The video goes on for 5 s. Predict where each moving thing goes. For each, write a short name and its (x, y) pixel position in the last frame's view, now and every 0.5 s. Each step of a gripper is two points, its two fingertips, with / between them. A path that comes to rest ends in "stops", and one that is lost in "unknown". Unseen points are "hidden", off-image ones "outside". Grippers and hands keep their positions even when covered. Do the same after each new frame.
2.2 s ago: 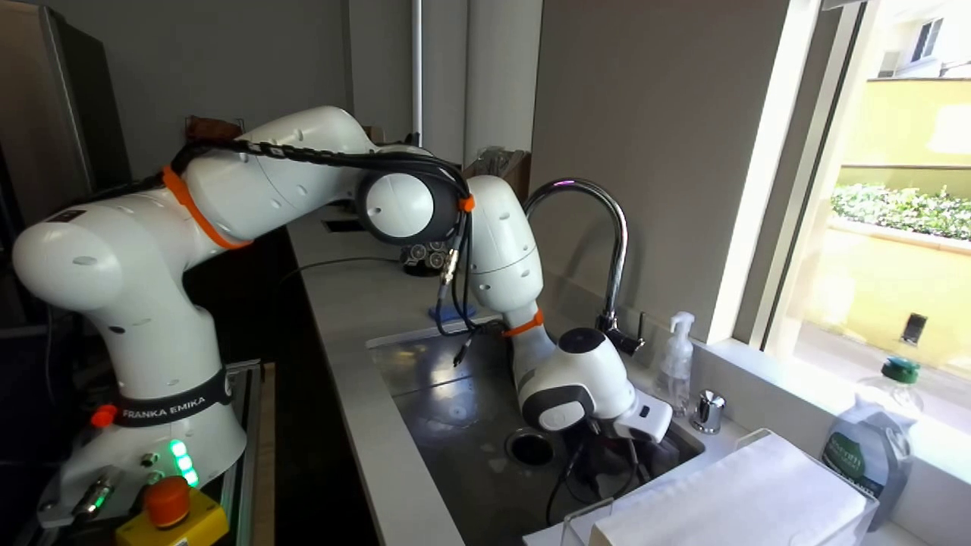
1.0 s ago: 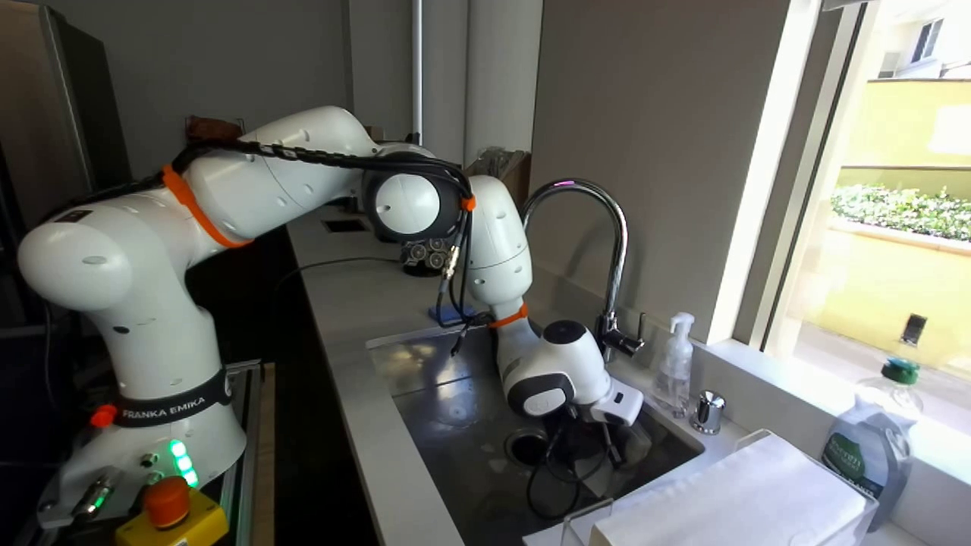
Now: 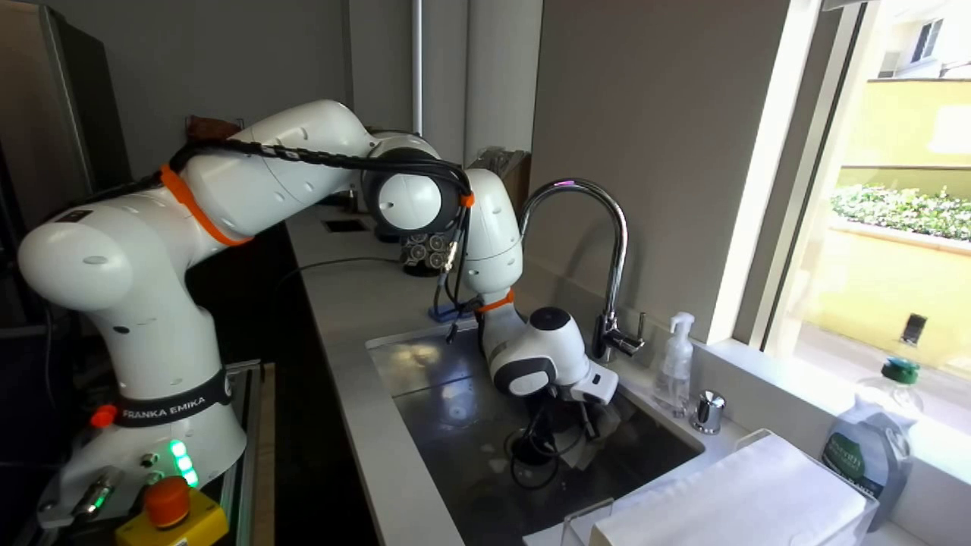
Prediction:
white paper towel: (586, 437) (599, 443) (615, 450) (624, 452) (603, 439) (586, 427) (573, 417) (587, 427) (614, 444) (605, 439) (579, 425)
gripper: (590, 437)/(590, 436) (613, 453)/(612, 452) (638, 465)/(638, 465) (640, 465)/(639, 464) (612, 447)/(612, 447) (589, 430)/(589, 429) (572, 415)/(572, 414) (591, 432)/(591, 431) (626, 459)/(626, 458) (612, 450)/(612, 450) (582, 427)/(582, 427)

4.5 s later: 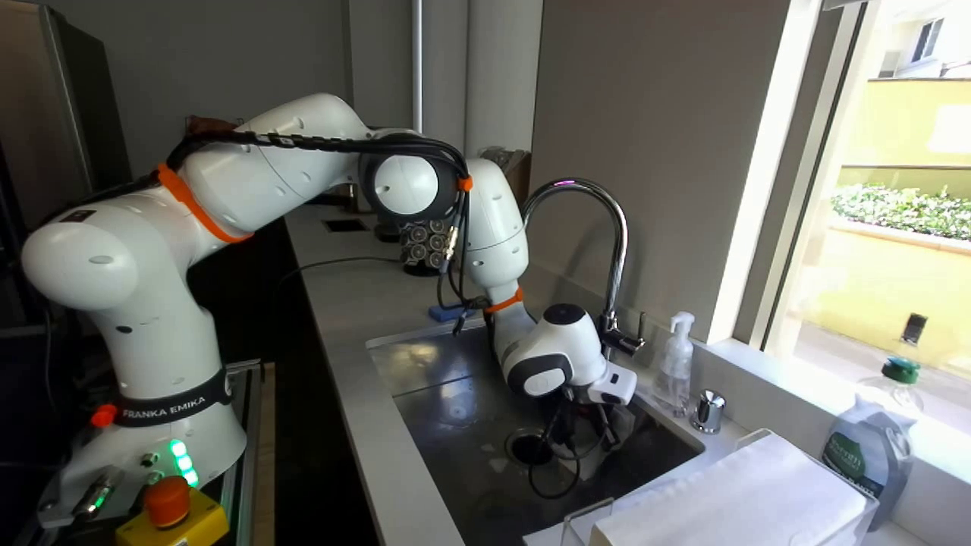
white paper towel: (604, 438) (577, 424) (568, 418) (592, 431) (603, 437) (590, 430) (576, 423) (581, 423) (608, 432) (634, 441) (664, 432)
gripper: (609, 448)/(609, 448) (581, 426)/(581, 425) (569, 419)/(569, 419) (607, 445)/(607, 444) (616, 451)/(615, 451) (585, 432)/(585, 431) (567, 419)/(566, 419) (589, 430)/(588, 429) (614, 445)/(614, 445) (645, 452)/(645, 452) (677, 451)/(676, 450)

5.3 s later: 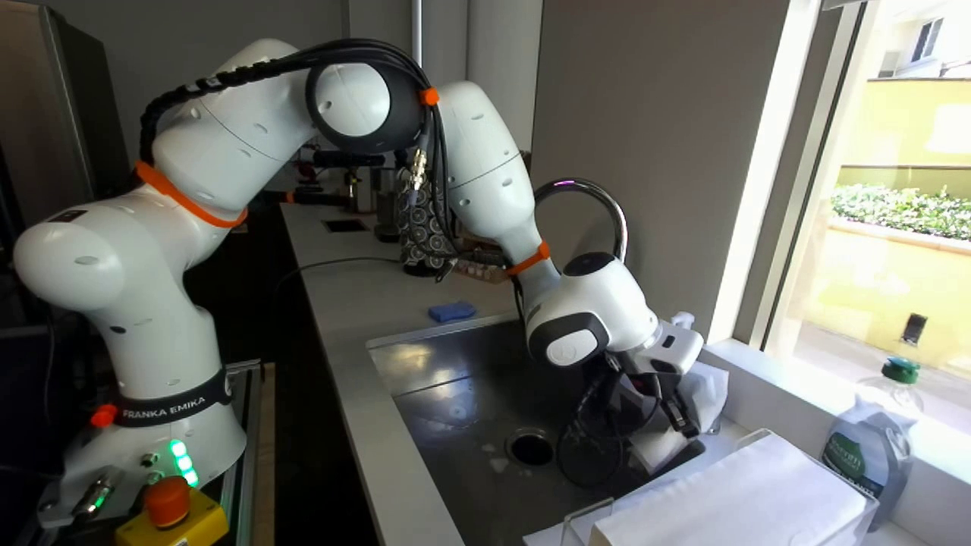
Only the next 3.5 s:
white paper towel: (678, 416) (712, 396) (748, 402) (789, 419) (844, 459) stops
gripper: (690, 435)/(689, 434) (727, 418)/(726, 417) (755, 438)/(755, 438) (773, 461)/(772, 458) (787, 480)/(776, 449) (780, 466)/(764, 420) (762, 444)/(746, 401) (721, 424)/(704, 385)

